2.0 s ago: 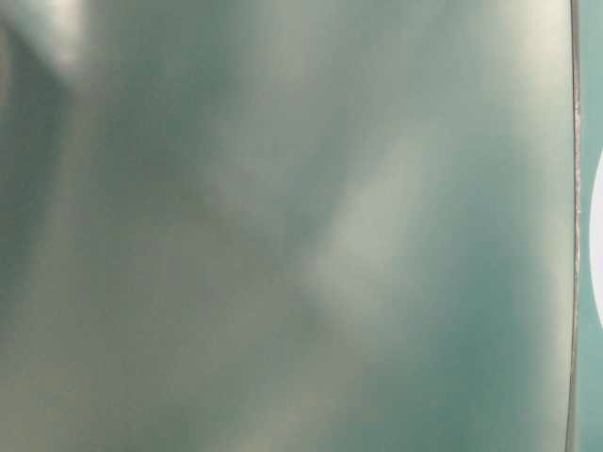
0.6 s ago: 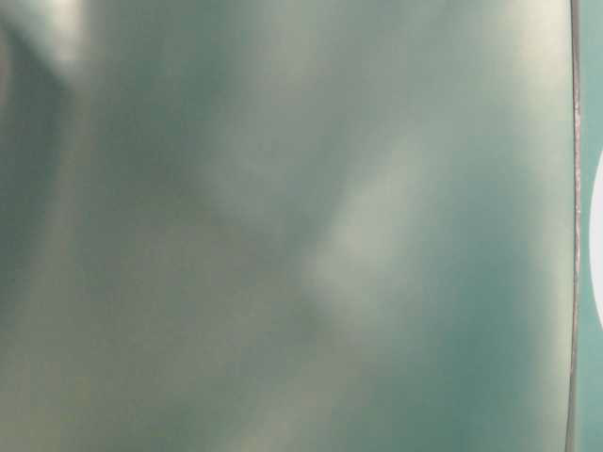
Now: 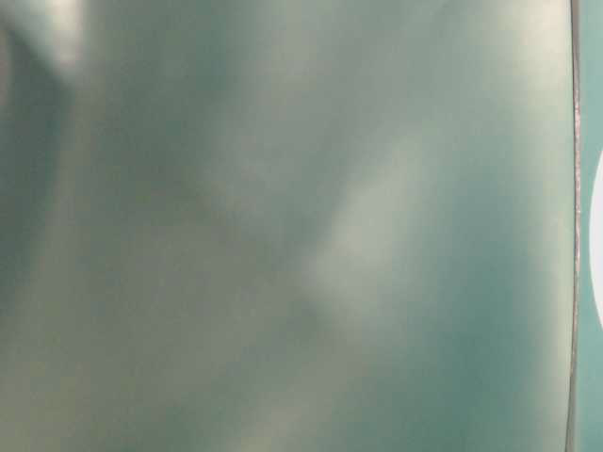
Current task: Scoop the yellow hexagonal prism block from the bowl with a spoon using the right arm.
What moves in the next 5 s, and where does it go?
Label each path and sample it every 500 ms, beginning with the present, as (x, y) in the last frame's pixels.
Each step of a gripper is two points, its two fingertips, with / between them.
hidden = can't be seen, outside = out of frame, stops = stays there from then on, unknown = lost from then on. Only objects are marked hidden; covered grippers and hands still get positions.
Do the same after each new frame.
red plastic spoon: hidden hidden hidden hidden hidden hidden (590, 84) (576, 89) (595, 86) hidden hidden
robot's right gripper: outside outside outside outside outside outside outside (521, 52)/(518, 62) (593, 89)/(584, 96) outside outside/(595, 169)

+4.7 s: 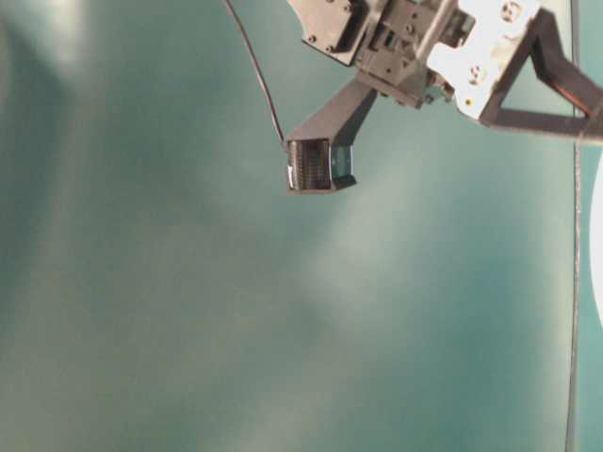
red plastic spoon: hidden hidden (579, 227) (555, 198) (573, 126) hidden hidden hidden hidden (599, 224) (589, 245)
robot's right gripper: outside (595, 187)/(584, 180) (568, 210)/(560, 200) (472, 169)/(482, 162) (515, 98)/(524, 93) (591, 98)/(588, 92) outside (594, 203)/(586, 189) (593, 216)/(585, 202) (582, 237)/(575, 221) (572, 245)/(566, 229)

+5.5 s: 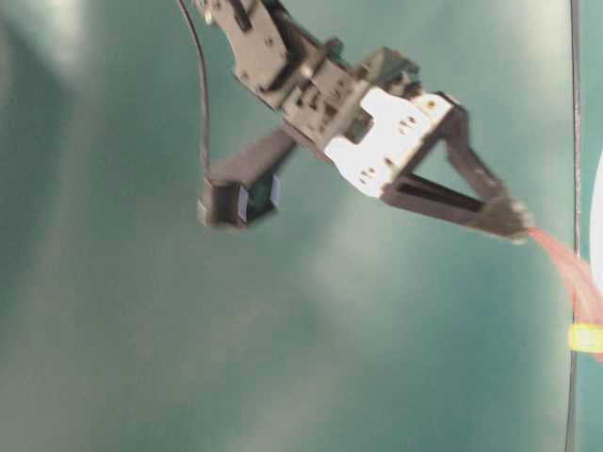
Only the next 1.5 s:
red plastic spoon: (572, 277) (426, 244) (394, 237) (397, 239)
yellow hexagonal block: (588, 338) (422, 273) (392, 264) (392, 267)
robot's right gripper: (511, 244)/(512, 228) (383, 182)/(390, 179) (348, 161)/(359, 162) (346, 158)/(358, 161)

